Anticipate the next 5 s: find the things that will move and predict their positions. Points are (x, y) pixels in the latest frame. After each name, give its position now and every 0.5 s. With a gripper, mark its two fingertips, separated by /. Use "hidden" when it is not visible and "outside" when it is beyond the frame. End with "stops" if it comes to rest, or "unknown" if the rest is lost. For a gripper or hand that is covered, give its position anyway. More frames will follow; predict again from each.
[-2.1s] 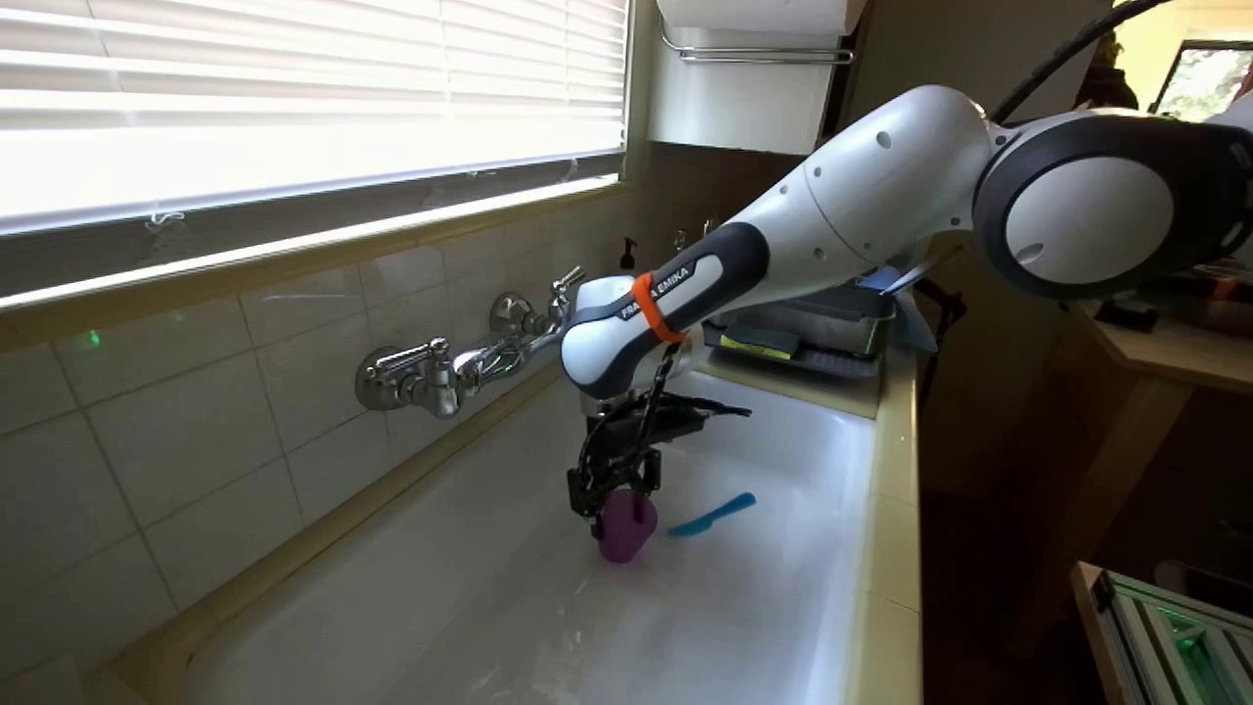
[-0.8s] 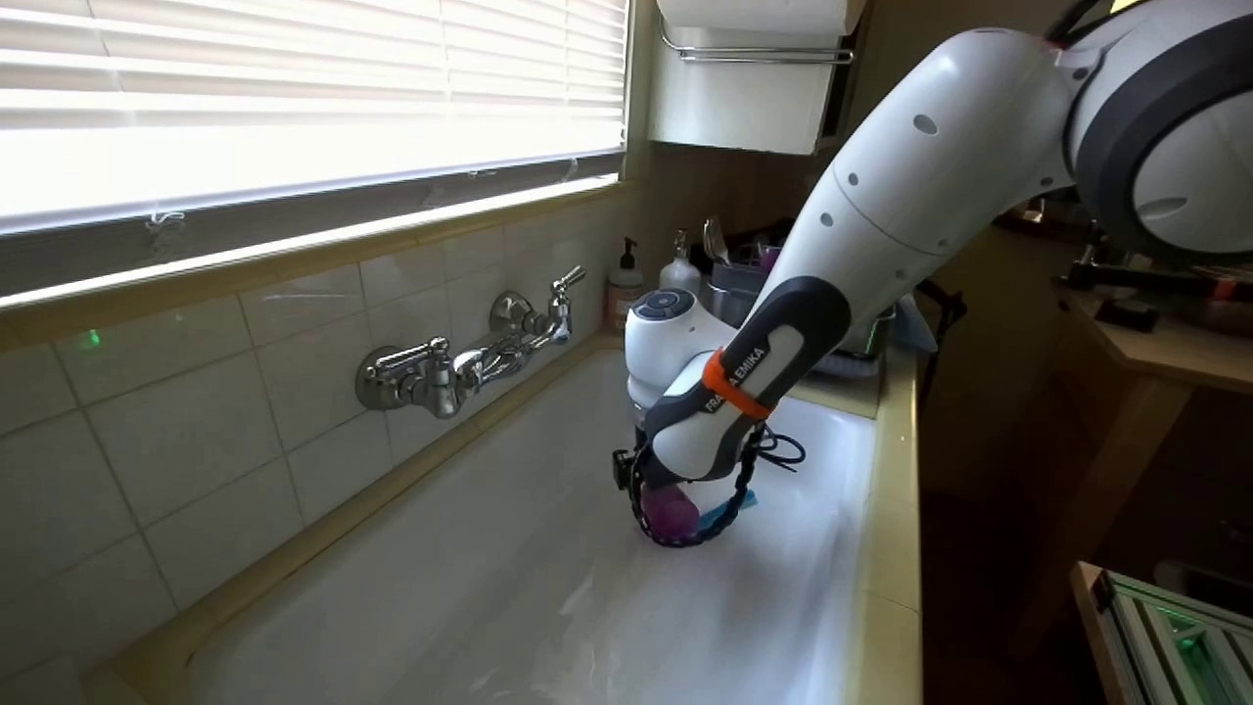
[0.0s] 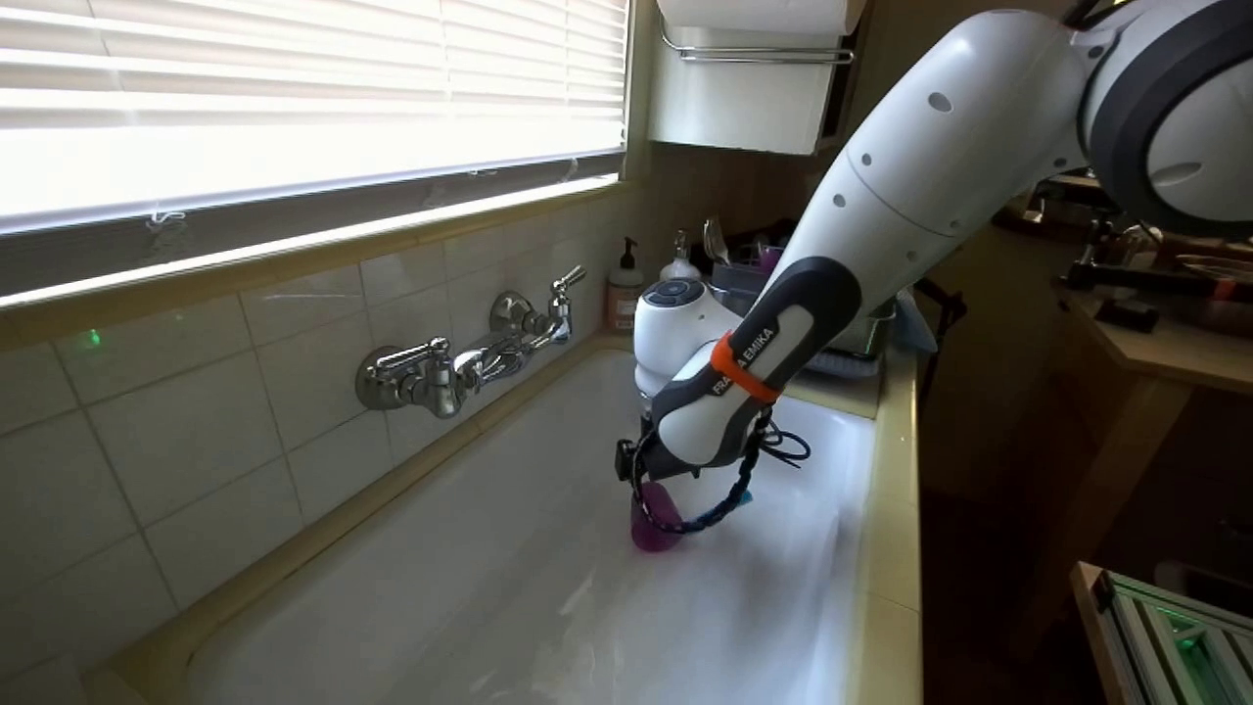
purple plastic cup: (654, 517) (648, 519) (648, 519) (646, 519) (642, 511) (647, 488) (649, 463) (658, 464) (666, 466) hidden hidden
gripper: (692, 473)/(640, 489) (679, 490)/(626, 498) (664, 498)/(611, 501) (655, 503)/(606, 508) (648, 499)/(613, 504) (654, 464)/(620, 470) (655, 443)/(621, 448) (665, 436)/(630, 437) (669, 433)/(635, 431) (676, 435)/(642, 430) (683, 438)/(650, 430)

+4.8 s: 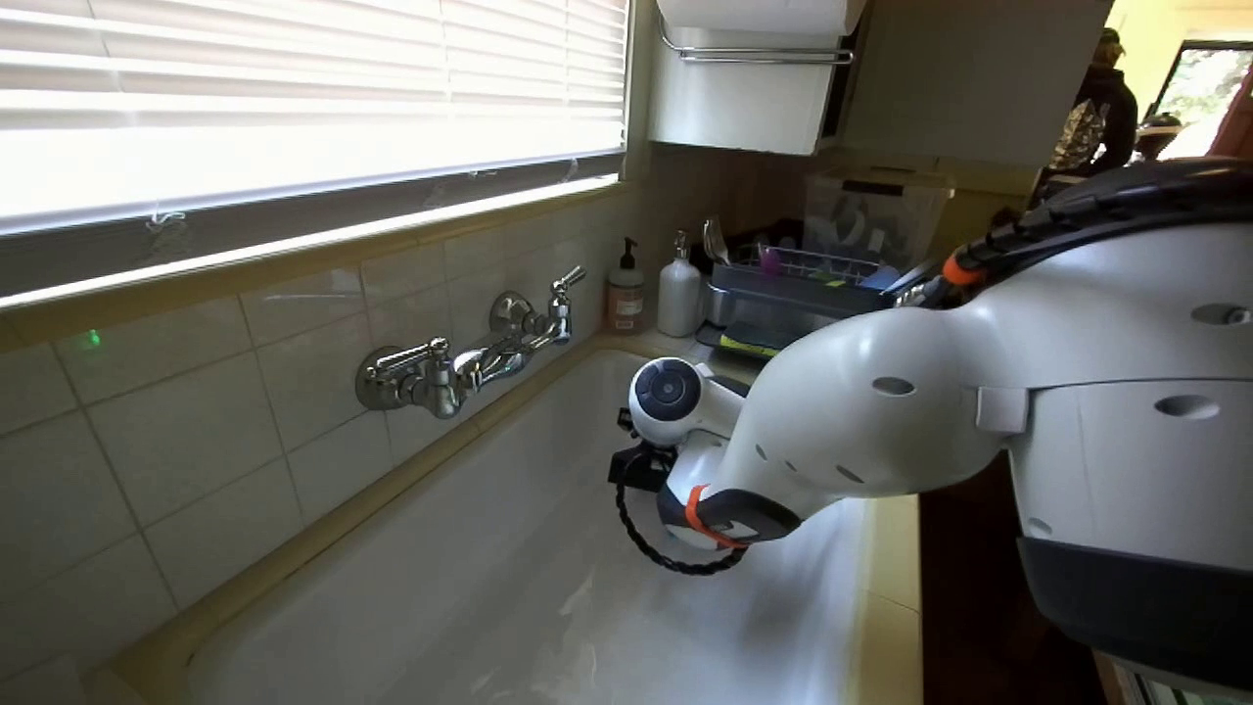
gripper: (678, 439)/(644, 433) (691, 432)/(658, 424) (691, 430)/(659, 423) (688, 424)/(656, 418) (694, 421)/(647, 412) (690, 420)/(643, 411) (687, 415)/(640, 404) (691, 411)/(643, 399) (697, 410)/(647, 402) (709, 402)/(657, 403) (712, 389)/(659, 399)

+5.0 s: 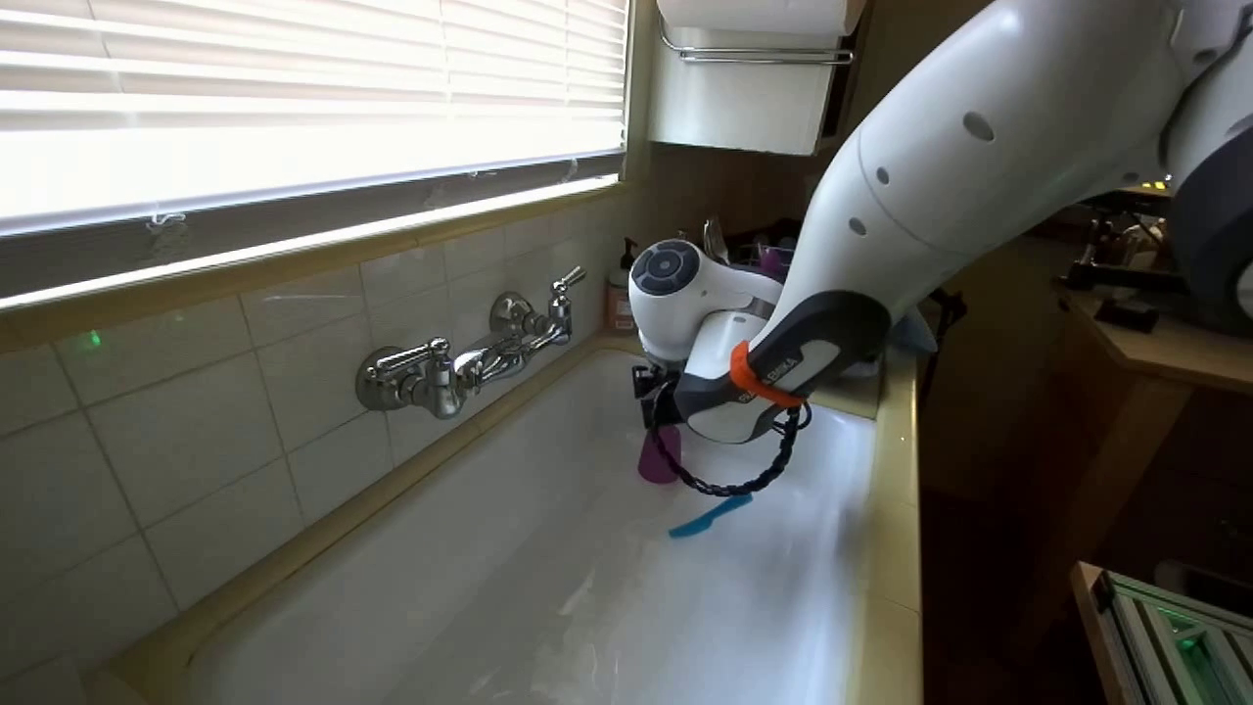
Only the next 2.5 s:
gripper: (712, 389)/(659, 399) (724, 380)/(670, 392) (736, 366)/(681, 377) (743, 358)/(688, 370) stops

